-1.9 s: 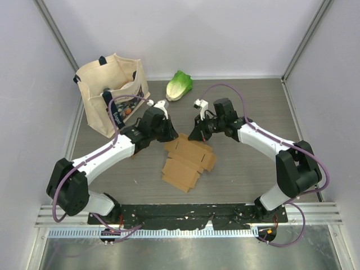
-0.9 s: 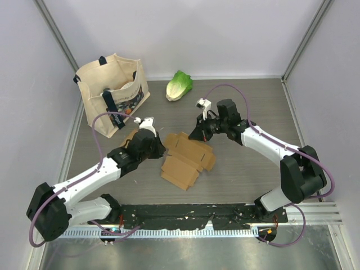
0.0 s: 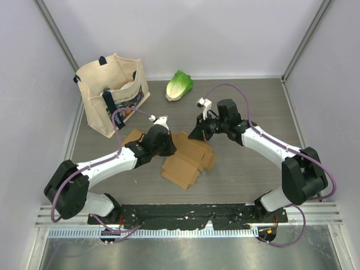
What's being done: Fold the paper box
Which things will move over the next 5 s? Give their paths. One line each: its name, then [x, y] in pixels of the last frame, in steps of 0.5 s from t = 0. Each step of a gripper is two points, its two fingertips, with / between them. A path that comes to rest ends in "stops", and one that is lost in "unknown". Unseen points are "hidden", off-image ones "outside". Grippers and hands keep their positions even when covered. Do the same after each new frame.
brown cardboard box blank: [187, 159] [188, 160] [188, 159] [188, 159] [188, 159] [188, 159] [187, 158] [186, 159] [184, 159] [182, 159] [180, 159]
robot's left gripper: [176, 149]/[176, 149] [172, 148]/[177, 147] [174, 137]/[179, 137] [174, 138]/[180, 139] [178, 135]/[181, 136] [180, 137]/[181, 137] [179, 137]/[179, 137] [176, 137]/[176, 137] [175, 138]/[175, 138] [173, 138]/[173, 138] [171, 137]/[171, 137]
robot's right gripper: [189, 137]/[189, 137] [189, 139]/[189, 139] [188, 138]/[188, 138] [188, 139]/[188, 138] [187, 139]/[187, 139] [187, 139]/[187, 139] [195, 135]/[209, 130] [187, 136]/[193, 147] [188, 131]/[190, 141] [185, 134]/[186, 143] [184, 136]/[186, 146]

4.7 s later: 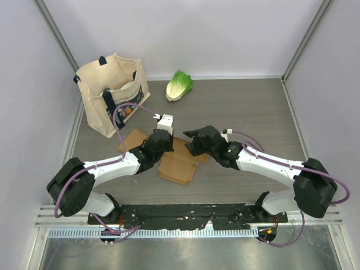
brown cardboard box blank: [181, 159] [180, 158] [181, 156] [186, 156] [194, 159] [197, 153] [196, 147] stops
robot's left gripper: [172, 137]/[172, 137] [171, 136]/[171, 136] [170, 135]/[170, 135] [171, 137]/[171, 137] [165, 139]/[175, 140] [159, 143]/[167, 142] [166, 138]/[172, 138] [174, 143]/[179, 143] [180, 145]/[187, 146] [173, 148]/[178, 149] [176, 141]/[183, 144]
robot's right gripper: [184, 133]/[186, 144] [185, 138]/[186, 147] [186, 136]/[186, 141] [187, 135]/[188, 137] [195, 139]/[195, 140] [199, 134]/[199, 134] stops

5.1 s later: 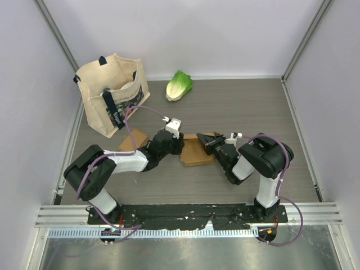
robot's left gripper: [178, 141]/[184, 144] [182, 137]/[183, 137] [182, 135]/[182, 135] [182, 136]/[182, 136] [182, 136]/[182, 136] [182, 136]/[182, 136] [182, 136]/[182, 136] [181, 136]/[181, 136] stops
robot's right gripper: [197, 135]/[197, 135] [197, 134]/[197, 135] [198, 137]/[198, 139] [212, 135]/[222, 139] [217, 142]/[217, 142] [213, 136]/[213, 136] [210, 137]/[210, 137] [209, 138]/[209, 138] [214, 144]/[214, 144] [209, 144]/[209, 144] [203, 142]/[203, 142]

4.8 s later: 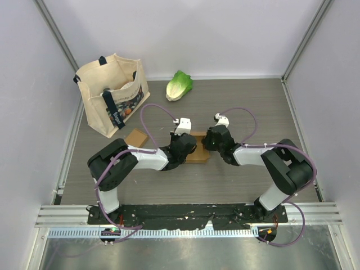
robot's right gripper: [203, 141]/[203, 141] [212, 141]/[219, 141] [215, 144]/[217, 143] [209, 141]/[214, 139] [212, 137]/[217, 136] [206, 141]/[207, 141] [205, 140]/[205, 140] [206, 152]/[215, 151] [212, 149]/[213, 149] [213, 149]/[214, 149] [213, 146]/[218, 146]

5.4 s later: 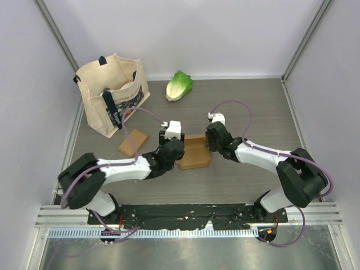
brown cardboard box blank: [193, 151] [193, 149] [188, 145] [188, 145] [186, 145] [184, 138] [185, 135] [187, 140] [188, 142] [186, 139] [186, 139]
robot's left gripper: [169, 139]/[180, 140] [199, 157]/[199, 157] [205, 150]/[205, 150] [203, 150]/[203, 150] [205, 149]/[205, 149] [199, 151]/[202, 152] [195, 154]/[195, 155] [191, 148]/[191, 148] [195, 151]/[195, 151] stops

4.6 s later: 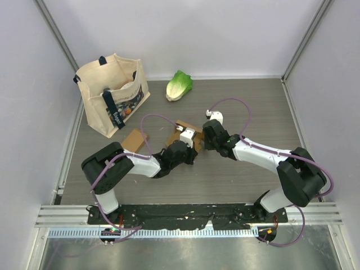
brown cardboard box blank: [186, 139] [186, 139] [185, 144] [184, 146] [184, 146] [183, 146] [182, 145] [182, 149] [187, 151] stops
robot's left gripper: [197, 152]/[197, 152] [197, 153]/[197, 153] [198, 152]/[198, 152] [198, 152]/[198, 152] [197, 153]/[197, 153] [197, 153]/[197, 153] [197, 153]/[197, 153] [196, 153]/[197, 153] [183, 145]/[188, 147] [162, 150]/[171, 150] [169, 145]/[174, 145]
robot's right gripper: [207, 142]/[207, 142] [206, 144]/[206, 144] [200, 143]/[201, 143] [199, 141]/[209, 142] [210, 140]/[218, 139] [197, 140]/[202, 137] [191, 140]/[196, 136] [189, 137]/[190, 135] [190, 136]/[191, 135] [195, 137]/[196, 137] [197, 139]/[198, 139]

